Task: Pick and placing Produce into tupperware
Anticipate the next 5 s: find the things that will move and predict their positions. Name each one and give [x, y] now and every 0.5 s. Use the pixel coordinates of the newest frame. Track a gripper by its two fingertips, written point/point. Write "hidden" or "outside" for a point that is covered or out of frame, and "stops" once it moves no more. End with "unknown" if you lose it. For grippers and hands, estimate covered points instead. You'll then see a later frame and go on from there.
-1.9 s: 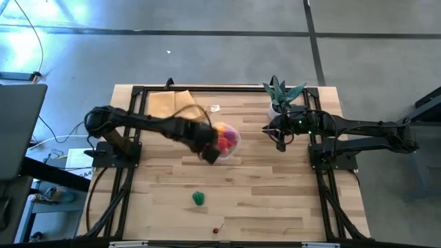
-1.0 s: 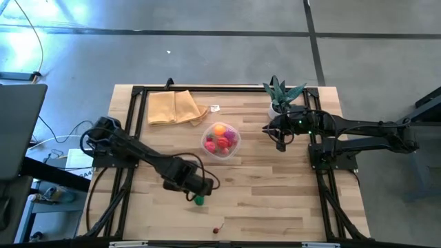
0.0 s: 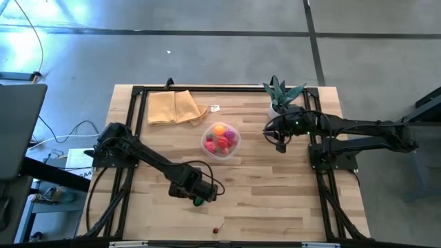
robot's left gripper: [191, 196]/[205, 198] [192, 198]/[206, 199] [194, 199]/[207, 200] [194, 199]/[207, 201] [196, 198]/[207, 199] [195, 197]/[207, 199] [196, 195]/[211, 196] [197, 199]/[212, 194] stops

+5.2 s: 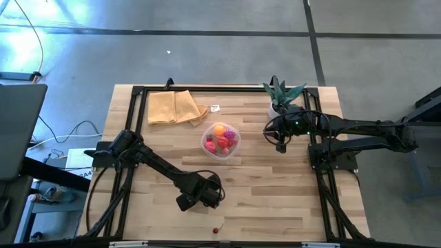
robot's left gripper: [197, 199]/[209, 192] [198, 198]/[208, 192] [198, 195]/[208, 191] [198, 187]/[208, 184] [200, 161]/[211, 161] [205, 132]/[215, 135] [209, 126]/[219, 128] [213, 128]/[222, 131] stops

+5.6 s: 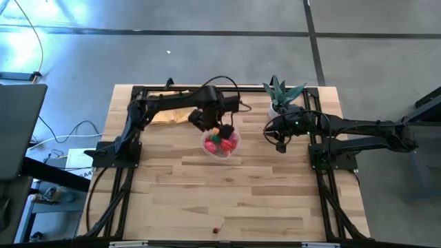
robot's left gripper: [204, 132]/[218, 139] [209, 167]/[223, 172] [204, 200]/[218, 206] [205, 221]/[219, 225] [207, 231]/[222, 233] [208, 234]/[223, 235] [209, 235]/[224, 234] [209, 234]/[223, 231] [211, 234]/[220, 232] stops

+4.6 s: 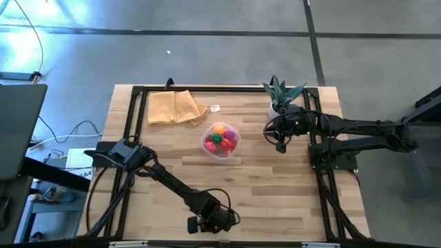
robot's left gripper: [212, 232]/[218, 231] [213, 231]/[217, 231] [213, 230]/[217, 230] [211, 223]/[215, 223] [210, 197]/[214, 197] [220, 155]/[224, 157] [218, 143]/[221, 144] [220, 148]/[223, 150] [220, 151]/[222, 153] [220, 151]/[223, 153] [217, 148]/[223, 154]

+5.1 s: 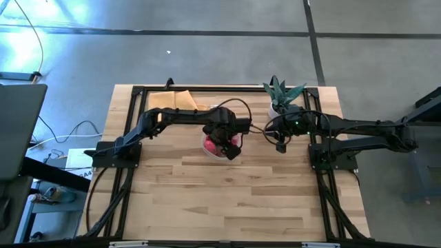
robot's left gripper: [218, 146]/[223, 153] [227, 132]/[231, 140] [241, 126]/[240, 128] [244, 116]/[244, 116] [222, 109]/[222, 109] [198, 116]/[198, 116] [171, 121]/[171, 121] [166, 127]/[166, 127] [171, 132]/[171, 132] [175, 137]/[175, 137] [175, 137]/[175, 137]

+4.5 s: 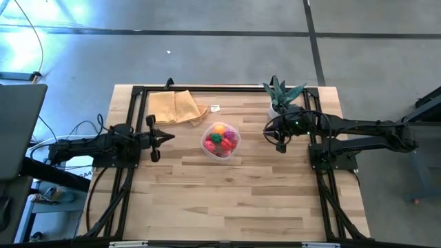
robot's right gripper: [263, 134]/[263, 132] [262, 133]/[262, 131] [273, 116]/[272, 114] [317, 113]/[316, 111] [295, 123]/[294, 121] [278, 133]/[278, 133] stops

